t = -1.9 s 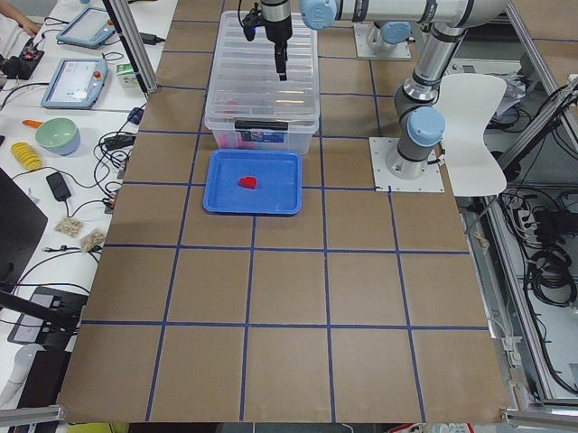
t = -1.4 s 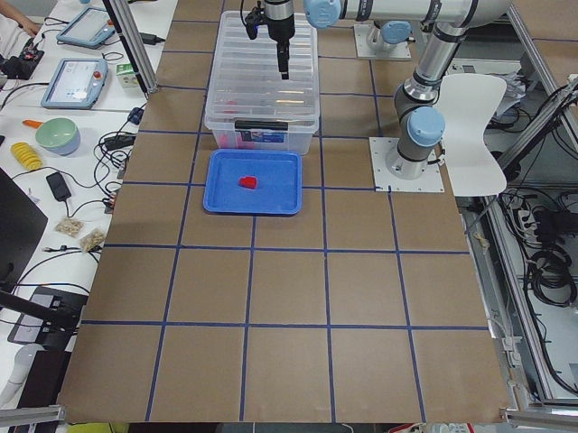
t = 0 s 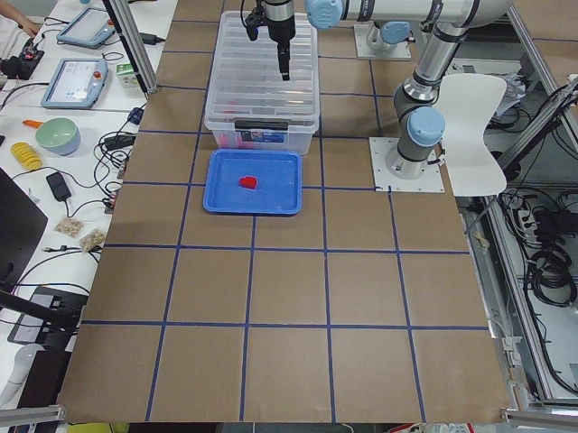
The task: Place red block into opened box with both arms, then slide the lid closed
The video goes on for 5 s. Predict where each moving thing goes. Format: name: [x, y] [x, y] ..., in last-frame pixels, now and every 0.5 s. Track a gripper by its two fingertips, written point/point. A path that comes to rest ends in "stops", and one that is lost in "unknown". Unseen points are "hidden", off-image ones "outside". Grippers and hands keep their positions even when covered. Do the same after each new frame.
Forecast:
clear ribbed box lid: [265, 66] [265, 66] [265, 63] [266, 52] [267, 42] [268, 32] [269, 23] stops
robot's left gripper: [287, 81]/[287, 63] [286, 81]/[286, 63] [285, 80]/[286, 62] [282, 87]/[281, 69] [274, 115]/[274, 94] [263, 141]/[265, 120] [246, 170]/[251, 149] [248, 187]/[253, 166] [249, 193]/[253, 172] [251, 193]/[253, 173] [251, 190]/[252, 180]
robot's right gripper: [262, 19]/[262, 7] [264, 21]/[263, 9] [264, 20]/[263, 7] [264, 14]/[263, 2] [265, 7]/outside outside outside outside outside outside outside

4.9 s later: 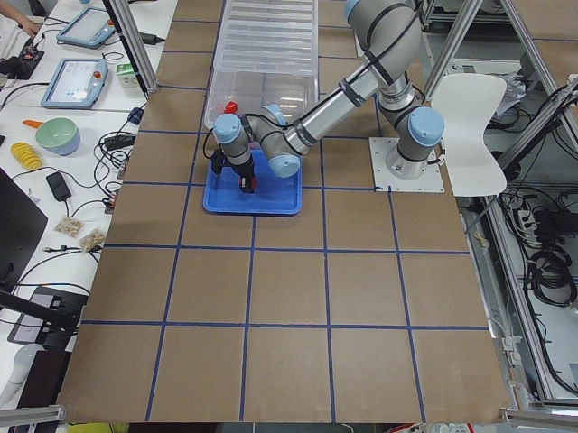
red block: [247, 182] [240, 163] [233, 143] [238, 115] [247, 89] [254, 98] hidden hidden hidden hidden hidden
robot's left gripper: [251, 192]/[253, 178] [242, 185]/[243, 178] [233, 157]/[235, 149] [240, 114]/[241, 106] [253, 96]/[253, 89] [261, 111]/[261, 105] [263, 123]/[263, 117] [261, 131]/[262, 125] [262, 133]/[263, 123] [256, 127]/[258, 110] [251, 101]/[253, 84]

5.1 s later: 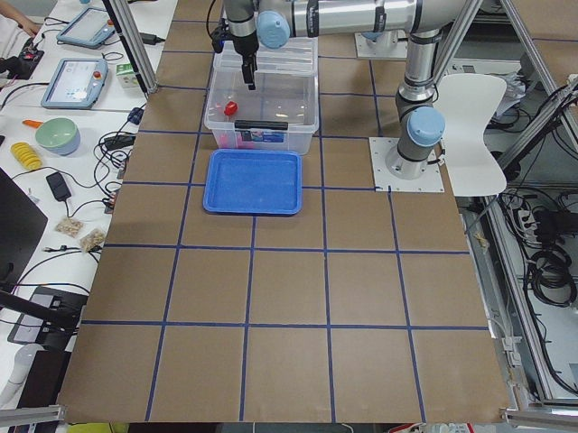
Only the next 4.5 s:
clear ribbed box lid: [269, 23] [269, 23] [268, 31] [267, 42] [266, 51] [265, 59] [265, 63] stops
robot's left gripper: [253, 90]/[255, 73] [269, 71]/[271, 53] [279, 71]/[281, 53] [282, 72]/[283, 55] [282, 76]/[283, 58] stops
robot's right gripper: outside outside outside outside [272, 7]/outside [272, 13]/[273, 2] [270, 16]/[271, 5] [268, 0]/outside outside outside

